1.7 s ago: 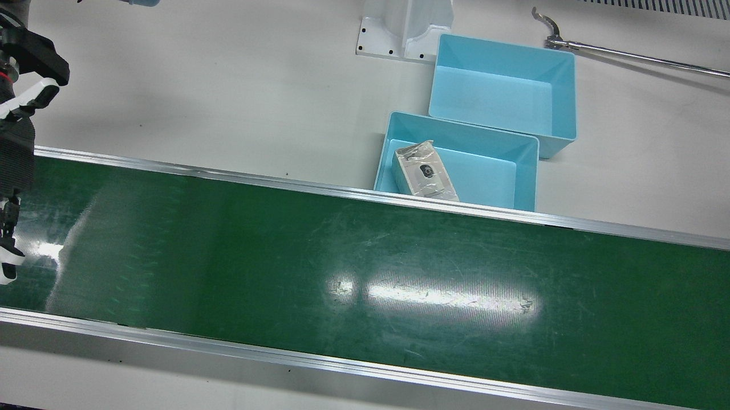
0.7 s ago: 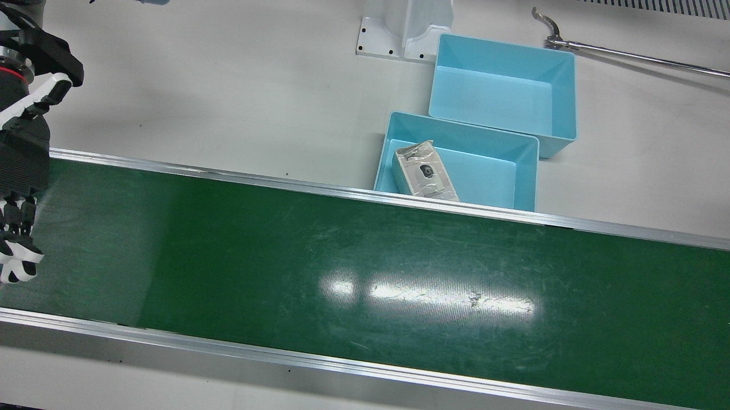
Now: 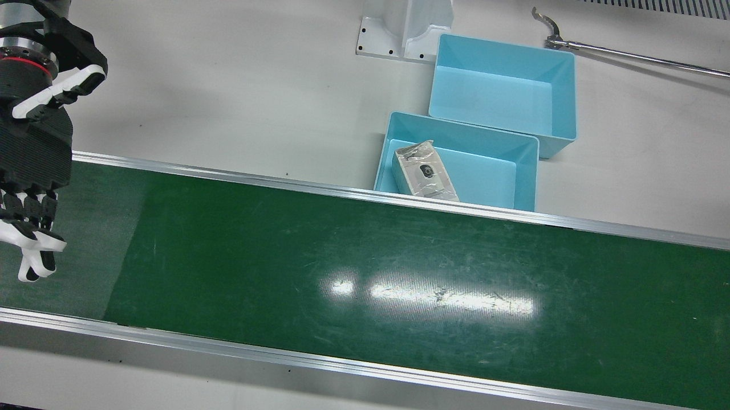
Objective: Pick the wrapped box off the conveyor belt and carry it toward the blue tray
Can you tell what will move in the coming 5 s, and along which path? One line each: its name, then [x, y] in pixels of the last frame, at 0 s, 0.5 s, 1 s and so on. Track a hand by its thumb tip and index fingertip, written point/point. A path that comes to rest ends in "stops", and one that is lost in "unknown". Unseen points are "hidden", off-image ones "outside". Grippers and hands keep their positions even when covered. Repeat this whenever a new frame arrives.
plastic-wrapped white box: hidden hidden hidden hidden [720, 317] [715, 313] [705, 307] [696, 301] [679, 297] [659, 293] [633, 289]
five-fingered robot hand: [102, 72]/[64, 245] [110, 69]/[77, 239] [118, 66]/[89, 233] [126, 63]/[102, 227] [138, 74]/[109, 229] [144, 98]/[108, 241] [146, 132]/[101, 260] [147, 166]/[94, 279] [162, 155]/[117, 281] [175, 143]/[136, 279] [177, 140]/[139, 276]

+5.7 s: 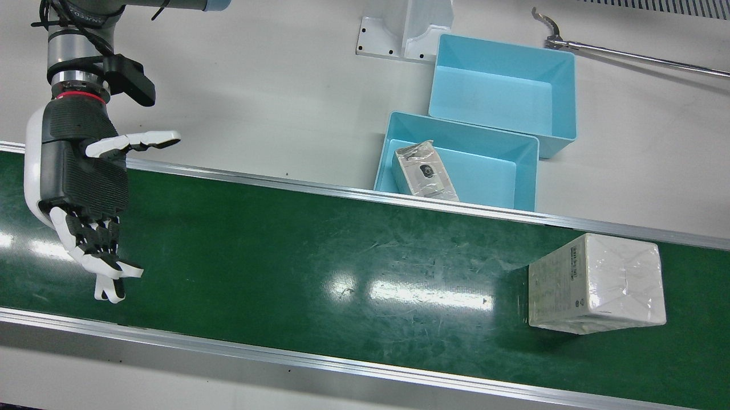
plastic-wrapped white box: [598, 284] [568, 279] [539, 275] [510, 271] [481, 267] [451, 263] [423, 259] [392, 255] [361, 251] [334, 247] [306, 244]
five-fingered robot hand: [179, 137]/[141, 272] [190, 142]/[148, 276] [201, 146]/[154, 280] [212, 151]/[161, 285] [215, 160]/[166, 287] [217, 167]/[172, 288] [220, 162]/[176, 287] [229, 164]/[188, 286] [237, 166]/[199, 285] [262, 176]/[223, 296] [289, 186]/[249, 309]

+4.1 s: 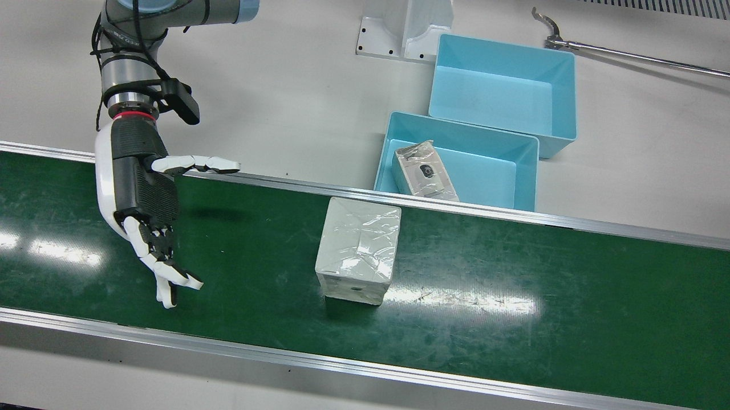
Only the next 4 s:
plastic-wrapped white box: [358, 251] [331, 247] [304, 243] [280, 232] [277, 179] [308, 139] [407, 121] [478, 114] [484, 127]
five-fingered robot hand: [238, 166]/[201, 285] [265, 177]/[226, 298] [291, 187]/[251, 310] [311, 189]/[273, 310] [294, 147]/[274, 238] [313, 113]/[308, 181] [403, 92]/[407, 155] [468, 72]/[480, 148] [482, 55]/[493, 183]

